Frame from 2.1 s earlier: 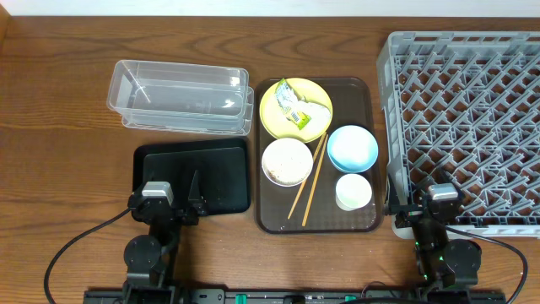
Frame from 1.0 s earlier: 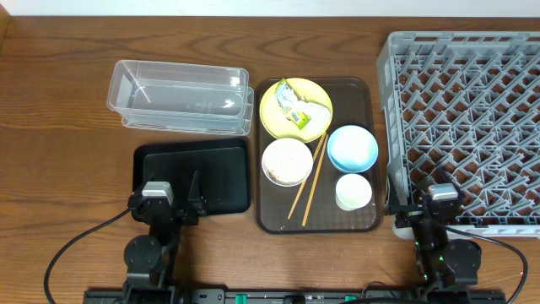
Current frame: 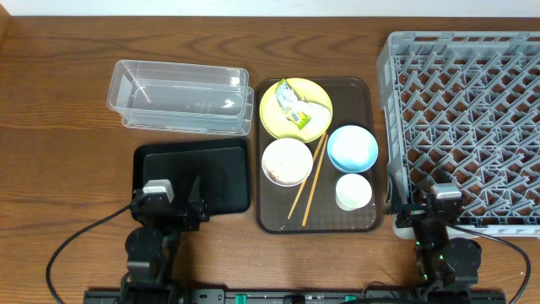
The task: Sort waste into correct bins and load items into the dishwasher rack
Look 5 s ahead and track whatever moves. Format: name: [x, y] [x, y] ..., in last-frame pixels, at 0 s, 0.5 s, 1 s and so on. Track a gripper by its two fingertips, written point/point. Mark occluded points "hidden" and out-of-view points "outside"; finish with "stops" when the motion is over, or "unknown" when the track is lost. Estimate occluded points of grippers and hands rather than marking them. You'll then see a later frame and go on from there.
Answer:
crumpled white napkin: [310, 111] [310, 111] [310, 111] [310, 111] [310, 111] [310, 111] [310, 110] [299, 93] [250, 73] [213, 92] [207, 100]
robot's left gripper: [157, 182]/[198, 179] [153, 173]/[195, 168] [171, 156]/[209, 152] [233, 78]/[270, 82] [278, 98]/[309, 103] [281, 100]/[307, 103] [299, 110]/[300, 110] [297, 94]/[298, 94] [222, 67]/[223, 67] [201, 76]/[220, 76] [265, 101]/[287, 109]
robot's right gripper: [391, 176]/[437, 172] [404, 166]/[452, 166] [399, 162]/[445, 162] stops

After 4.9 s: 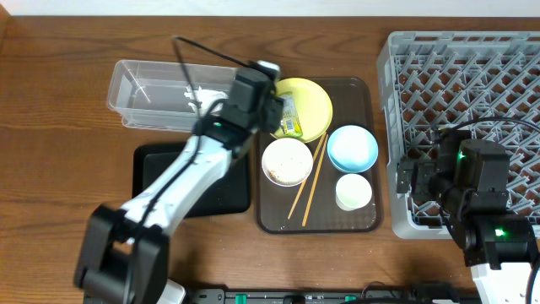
yellow-green snack wrapper: [288, 114] [288, 114] hidden [278, 85] [224, 90] [217, 100] [216, 107] [214, 113] stops
white bowl: [287, 161] [287, 162] [286, 166] [286, 166] [286, 166] [286, 166] [286, 166] [286, 166] [286, 166] [281, 162] [259, 151]
leftover rice: [286, 164] [286, 164] [285, 168] [285, 168] [285, 168] hidden hidden hidden [285, 168] [280, 163] [258, 153]
robot's left gripper: [258, 96]/[281, 103] [273, 110]/[294, 117] [283, 117]/[284, 117] [252, 77]/[253, 77] [196, 86]/[201, 83] [193, 99]/[208, 93] [266, 135]/[290, 137] [299, 165]/[317, 172] [301, 174]/[313, 179] [306, 174]/[307, 174] [283, 157]/[284, 158]

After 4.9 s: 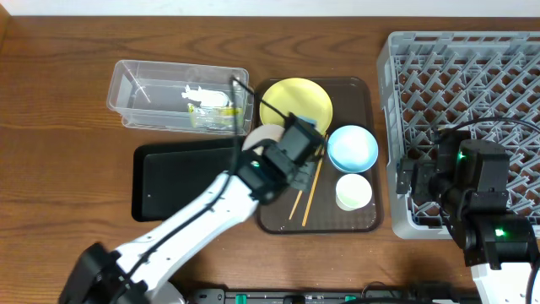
white bowl: [267, 149] [224, 158] [213, 175] [208, 182] [203, 185] [199, 189] [198, 189] [199, 187] [209, 182] [215, 175] [219, 172]
leftover rice: [267, 151] [222, 162] [203, 182] [195, 193] [194, 194] [193, 195] [193, 195] [195, 194] [203, 191] stops
robot's left gripper: [294, 159]/[295, 159] [246, 153]/[247, 153] [222, 165]/[223, 165] [215, 172]/[216, 171] [213, 178]/[216, 176] [214, 187]/[225, 183] [216, 184]/[228, 182] [225, 189]/[233, 189] [228, 180]/[229, 180] [232, 170]/[233, 170] [223, 159]/[224, 158]

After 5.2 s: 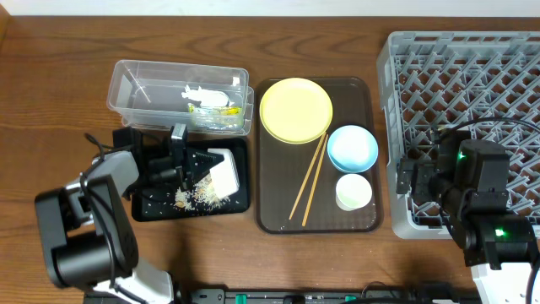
white bowl: [222, 173] [222, 175] [211, 167] [207, 154] [238, 144] [274, 137] [259, 134] [275, 139] [284, 157] [286, 161] [286, 161]
robot's left gripper: [223, 159]/[223, 159] [219, 158]/[219, 157] [203, 148]/[203, 147] [199, 136]/[199, 136] [259, 117]/[259, 117] [282, 134]/[282, 134] [279, 132]/[280, 132] [296, 151]/[297, 151] [300, 173]/[306, 178] [299, 158]/[312, 167] [321, 166]/[336, 173]

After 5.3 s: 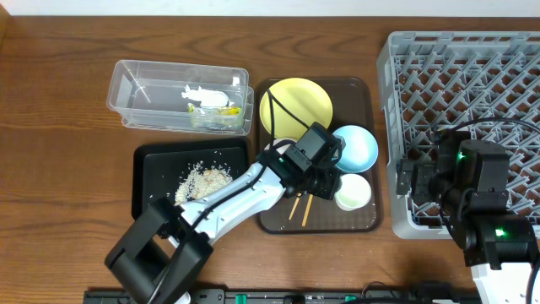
white cup: [352, 192] [326, 151] [298, 109] [317, 122] [331, 132] [335, 130] [358, 129] [415, 144] [457, 171] [472, 183] [471, 181]
robot's left gripper: [329, 182]/[340, 186] [325, 172]/[326, 172] [289, 108]/[289, 108] [308, 127]/[308, 127] [319, 138]/[319, 138] [313, 138]/[320, 134] [225, 129]/[243, 126] [164, 137]/[187, 129] [165, 138]/[188, 129] [167, 138]/[190, 129] [164, 146]/[188, 137]
robot's right gripper: [398, 162]/[445, 163] [399, 155]/[447, 156] [350, 160]/[380, 146] [334, 153]/[338, 122] [337, 154]/[337, 125] [336, 145]/[338, 126] [354, 139]/[371, 133] [452, 144]/[480, 150] [471, 168]/[497, 179] [451, 173]/[491, 190] [445, 121]/[480, 131]

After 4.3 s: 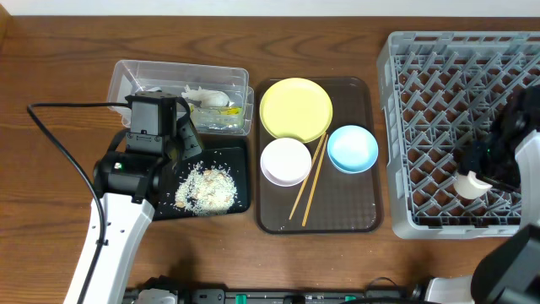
light blue bowl: [352, 149] [352, 149] [352, 149] [352, 149] [353, 143] [374, 104] [420, 50] [446, 54] [430, 60] [421, 69] [413, 77]
robot's left gripper: [166, 138]/[190, 129] [167, 138]/[190, 129] [160, 152]/[184, 143] stops
robot's right gripper: [463, 172]/[491, 184] [453, 164]/[491, 182] [389, 117]/[421, 114] [354, 132]/[380, 127] [367, 144]/[371, 144] [401, 101]/[401, 101] [473, 33]/[473, 33] [465, 48]/[465, 48] [443, 66]/[443, 66] [406, 99]/[432, 95] [321, 138]/[346, 132]

